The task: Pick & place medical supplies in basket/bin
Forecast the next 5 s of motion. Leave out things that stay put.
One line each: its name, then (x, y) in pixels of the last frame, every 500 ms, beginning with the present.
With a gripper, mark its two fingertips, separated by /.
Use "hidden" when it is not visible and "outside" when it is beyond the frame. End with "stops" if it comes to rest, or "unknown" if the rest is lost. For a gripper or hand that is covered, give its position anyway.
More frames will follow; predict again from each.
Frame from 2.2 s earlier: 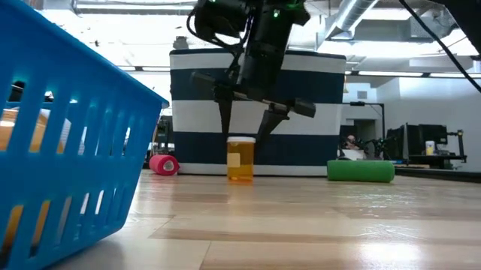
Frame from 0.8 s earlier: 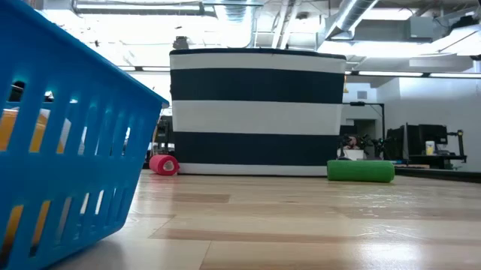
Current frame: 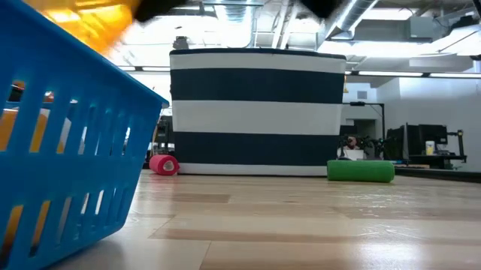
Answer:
green bandage roll: (361, 171) (361, 171) (361, 171) (361, 171) (361, 171) (361, 171) (361, 171) (361, 171) (360, 171) (357, 171) (354, 164)
robot's right gripper: outside/(156, 25) outside/(50, 24) outside/(73, 25) outside outside (374, 37)/(406, 45) (362, 97)/(374, 99) (370, 146)/(382, 146) (368, 153)/(372, 150) (365, 182)/(366, 175) (362, 176)/(364, 175)

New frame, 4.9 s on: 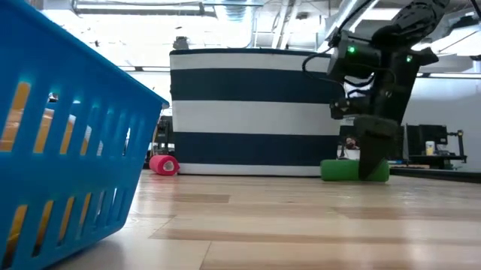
green bandage roll: (355, 170) (352, 138) (333, 55) (315, 12) (306, 0) (302, 0) (298, 0) (297, 0) hidden hidden hidden
robot's right gripper: (361, 179)/(363, 176) (359, 141)/(360, 146) (347, 60)/(346, 77) outside/(317, 11) outside/(307, 11) outside/(304, 0) outside/(301, 2) outside/(299, 1) outside outside outside

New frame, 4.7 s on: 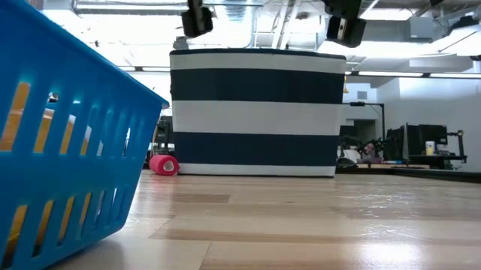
robot's left gripper: outside outside outside outside outside outside outside outside (120, 54)/(125, 27) (154, 68)/(152, 56) (151, 112)/(162, 122)
robot's right gripper: outside outside/(291, 10) outside/(290, 16) outside/(288, 16) outside/(288, 16) outside/(286, 14) outside/(289, 10) outside/(290, 13) outside/(292, 8) stops

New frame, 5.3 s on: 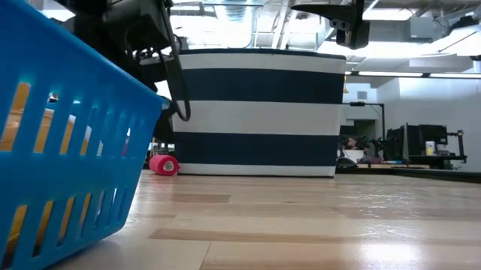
pink bandage roll: (164, 165) (164, 165) (164, 165) (165, 165) (160, 148) (151, 121) (132, 83) hidden hidden hidden hidden
robot's left gripper: (158, 123)/(173, 134) (157, 136)/(169, 147) (156, 143)/(167, 153) (155, 157)/(165, 164) (159, 161)/(160, 161) (145, 122)/(145, 122) (110, 67)/(110, 67) outside outside outside outside
robot's right gripper: outside/(293, 7) outside outside outside outside outside outside outside outside outside outside

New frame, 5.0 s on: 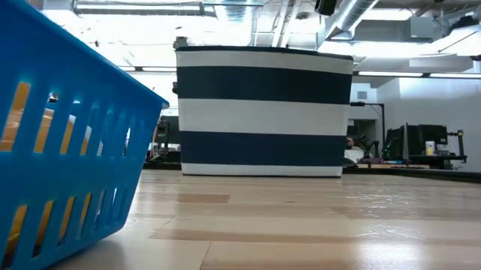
robot's left gripper: outside outside (123, 35)/(132, 17) (113, 70)/(132, 65) (72, 100)/(96, 99) (49, 122)/(77, 127) (50, 136)/(80, 143) (41, 143)/(65, 152) (45, 150)/(63, 157) (58, 148)/(66, 151) (83, 108)/(91, 107)
robot's right gripper: outside outside outside outside outside outside/(268, 10) outside/(264, 14) outside/(264, 14) outside/(264, 13) outside/(264, 5) outside

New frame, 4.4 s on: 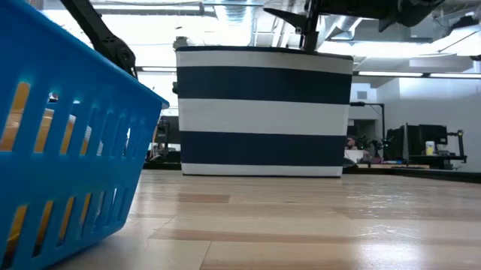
robot's left gripper: (55, 152)/(63, 155) (77, 119)/(85, 119) (119, 56)/(124, 51) outside outside outside outside outside outside outside outside
robot's right gripper: outside/(264, 7) outside/(264, 2) outside outside outside outside outside outside outside outside outside

